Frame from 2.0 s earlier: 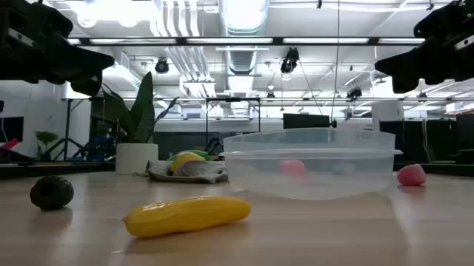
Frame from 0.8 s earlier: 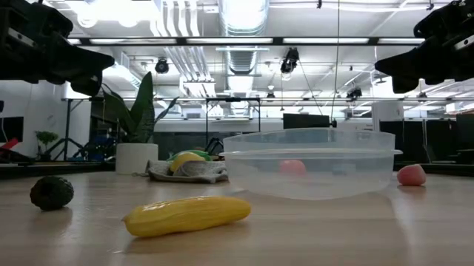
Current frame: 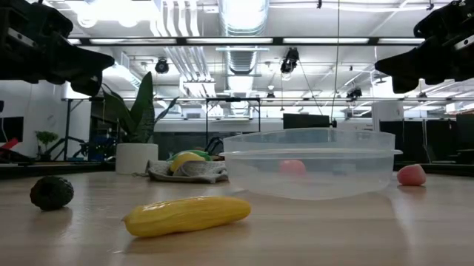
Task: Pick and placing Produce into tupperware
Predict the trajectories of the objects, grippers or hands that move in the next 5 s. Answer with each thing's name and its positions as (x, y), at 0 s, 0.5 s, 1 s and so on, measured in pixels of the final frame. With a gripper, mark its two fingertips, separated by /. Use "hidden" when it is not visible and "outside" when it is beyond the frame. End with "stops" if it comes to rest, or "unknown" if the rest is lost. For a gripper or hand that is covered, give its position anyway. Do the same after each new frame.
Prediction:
robot's left gripper: (110, 64)/(110, 64) (110, 64)/(110, 64) (111, 63)/(111, 63) (113, 52)/(113, 52) (121, 48)/(121, 48) (123, 55)/(123, 55) (123, 48)/(123, 48) stops
robot's right gripper: (376, 67)/(376, 67) (376, 67)/(376, 67) (376, 67)/(376, 67) (375, 60)/(375, 60) (360, 47)/(356, 54) (316, 73)/(326, 76) (316, 120)/(329, 119) (325, 156)/(341, 154) (326, 177)/(341, 174) (327, 177)/(339, 175) (336, 177)/(336, 177)

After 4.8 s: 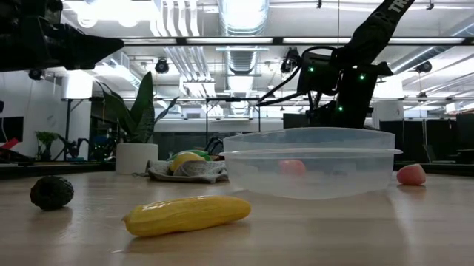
dark toy cherry: (340, 171) (338, 170) (324, 133) (308, 126) (298, 123) (304, 142) (311, 160) (316, 175) stops
robot's right gripper: (332, 177)/(337, 176) (336, 177)/(336, 177) (313, 141)/(313, 141) (284, 71)/(284, 71) (285, 134)/(285, 134) (295, 143)/(295, 143) (296, 142)/(299, 142) (349, 87)/(352, 93) (393, 137)/(399, 139) (406, 171)/(410, 169) (412, 188)/(414, 183)

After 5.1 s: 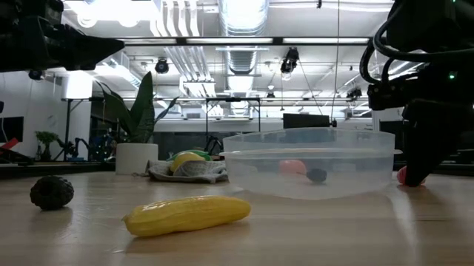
clear plastic container: (310, 163) (310, 163) (310, 163) (310, 163) (310, 163) (310, 163) (310, 163) (310, 163) (330, 163) (340, 163) (341, 163)
dark toy cherry: (316, 175) (316, 175) (316, 175) (316, 175) (316, 175) (316, 175) (316, 175) (316, 175) (333, 174) (343, 174) (344, 174)
pink toy peach: (411, 175) (412, 175) (412, 175) (401, 155) (359, 111) (333, 96) (342, 134) (344, 165) (362, 171) (371, 172) (370, 173)
robot's right gripper: (412, 188)/(414, 183) (417, 188)/(417, 187) (415, 184)/(416, 184) (399, 163)/(399, 163) (354, 109)/(354, 111) (318, 95)/(318, 97) (341, 148)/(340, 148) (343, 154)/(342, 153) (361, 152)/(358, 149) (359, 81)/(357, 83) (461, 3)/(444, 21)

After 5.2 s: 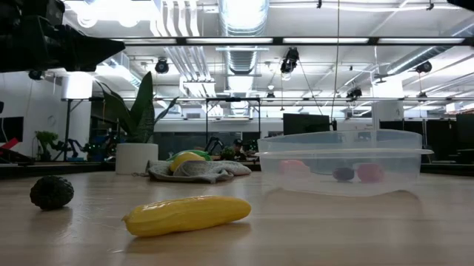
red toy strawberry: hidden hidden hidden hidden hidden hidden hidden hidden (404, 91) (344, 115) (339, 138)
robot's right gripper: outside outside outside outside outside outside outside (464, 124)/(463, 124) (363, 91)/(363, 91) (318, 113)/(318, 113) (313, 135)/(313, 135)

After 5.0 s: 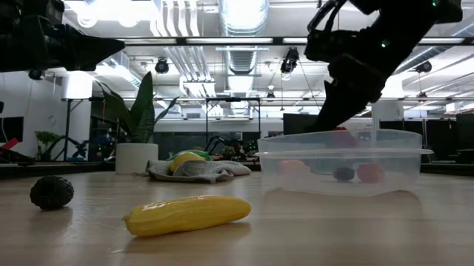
red toy strawberry: (339, 138) (343, 146) (318, 169) stops
robot's right gripper: (313, 135)/(313, 135) (314, 141)/(315, 141) (313, 141)/(315, 141) (293, 122)/(298, 126) (266, 68)/(281, 75) (269, 93)/(289, 101) (277, 144)/(298, 146) (285, 177)/(306, 173) (282, 179)/(301, 176) stops

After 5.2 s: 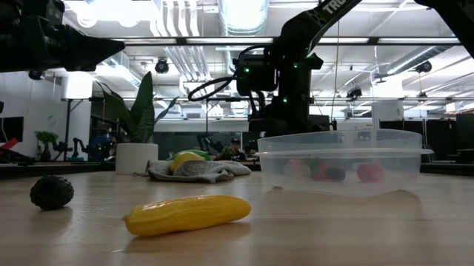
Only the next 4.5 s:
red-orange toy carrot: (292, 168) (292, 167) (292, 146) (304, 93) (327, 80) (343, 119) (350, 141) (355, 157) (353, 166) (349, 166)
robot's right gripper: (283, 180)/(299, 177) (287, 180)/(295, 178) (286, 156)/(294, 156) (293, 97)/(301, 102) (316, 84)/(324, 89) (331, 133)/(338, 132) (339, 155)/(347, 152) (346, 171)/(354, 167) (341, 170)/(352, 166) (332, 149)/(345, 147)

